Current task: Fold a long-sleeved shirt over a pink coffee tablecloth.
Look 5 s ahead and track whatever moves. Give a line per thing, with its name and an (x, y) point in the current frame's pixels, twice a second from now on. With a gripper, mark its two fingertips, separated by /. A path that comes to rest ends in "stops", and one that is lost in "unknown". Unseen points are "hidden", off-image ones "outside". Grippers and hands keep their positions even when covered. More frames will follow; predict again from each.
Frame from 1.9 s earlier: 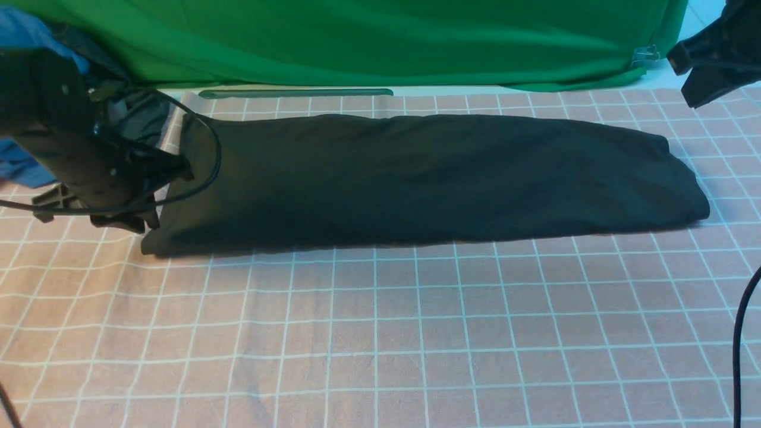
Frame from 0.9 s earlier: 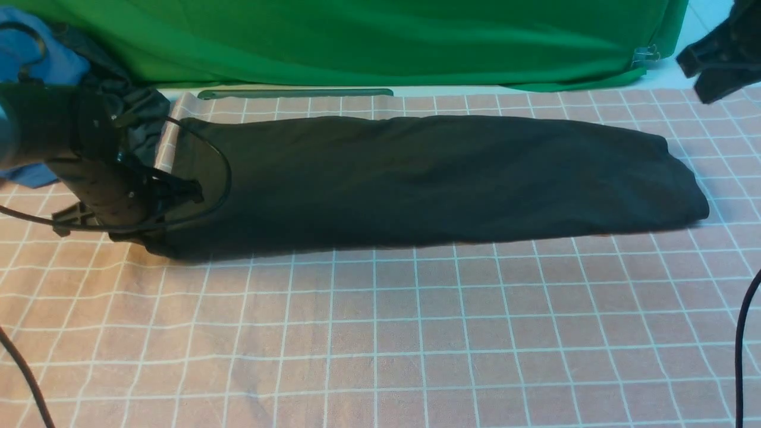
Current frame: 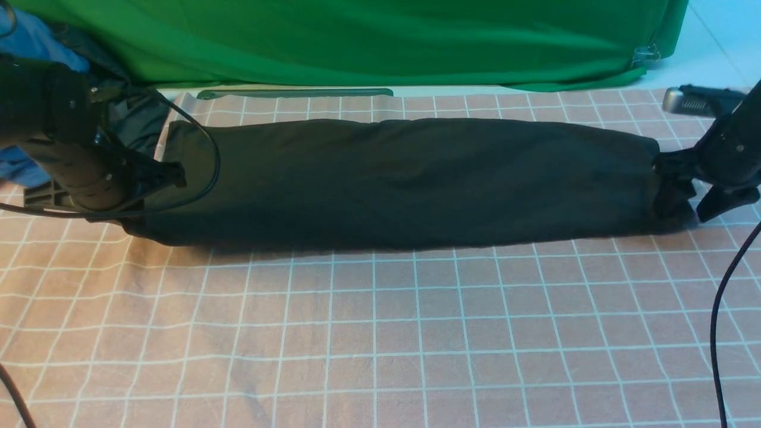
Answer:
dark long-sleeved shirt: (416, 184) (415, 219) (413, 271) (411, 324) (425, 338) (447, 332) (482, 310) (410, 321) (386, 328) (371, 333) (365, 336)
robot's left gripper: (131, 215)/(134, 214) (119, 215)/(122, 214) (61, 358)/(65, 357) (22, 408)/(52, 399) (55, 354)/(107, 333) (73, 326)/(74, 325) (81, 324)/(83, 324) (103, 318)/(105, 317) (103, 318)/(105, 317) (103, 318)/(105, 317) (148, 299)/(149, 298)
robot's right gripper: (657, 211)/(698, 215) (707, 210)/(714, 211) outside outside (705, 336)/outside outside (703, 143)/(717, 144) (398, 180)/(411, 179) (245, 298)/(259, 296) (171, 284)/(222, 283) (372, 207)/(375, 205)

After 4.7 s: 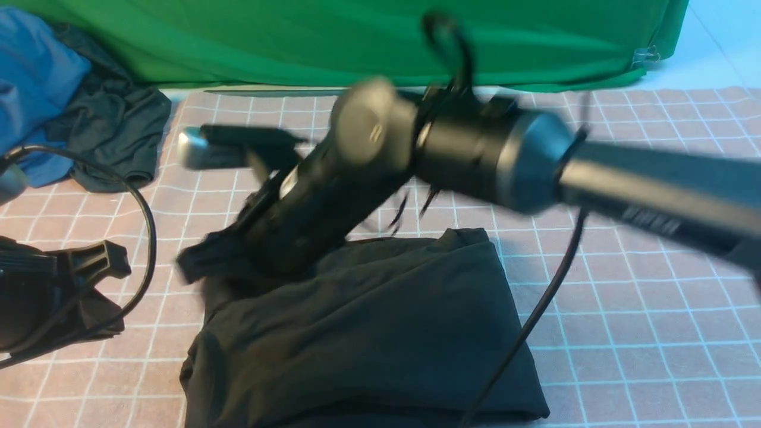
robot's left gripper: (103, 319)/(105, 319) (212, 301)/(213, 300) (314, 371)/(315, 370) outside (232, 385)/(234, 385) (169, 409)/(171, 408) (188, 325)/(189, 325) (242, 293)/(244, 293) (249, 326)/(250, 325) (228, 261)/(233, 259) (227, 303)/(262, 298)
robot's right gripper: (188, 286)/(232, 278) (430, 220)/(434, 218) (475, 372)/(478, 370) (500, 388)/(503, 387) (416, 323)/(419, 321) (372, 414)/(375, 411) (412, 354)/(415, 351) (434, 220)/(437, 219) (441, 277)/(443, 275) (453, 210)/(456, 209) (454, 211)/(456, 209)

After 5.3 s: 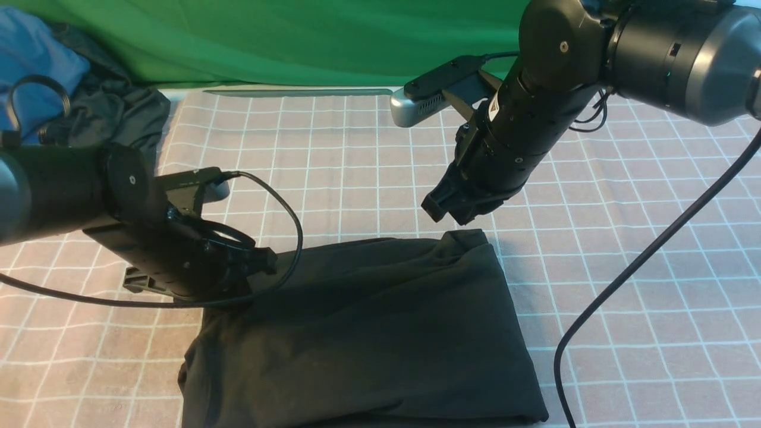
robot's left gripper: (234, 300)/(246, 299) (238, 305)/(241, 305) (224, 275)/(225, 275) (212, 275)/(214, 275) (199, 254)/(201, 254) (97, 190)/(99, 190) outside outside outside (29, 377)/(31, 376) (14, 365)/(16, 364)
robot's right gripper: (452, 209)/(455, 207) (450, 208)/(453, 206) (449, 206)/(452, 204) (451, 210)/(454, 207) (569, 79)/(572, 77) outside outside outside outside outside outside

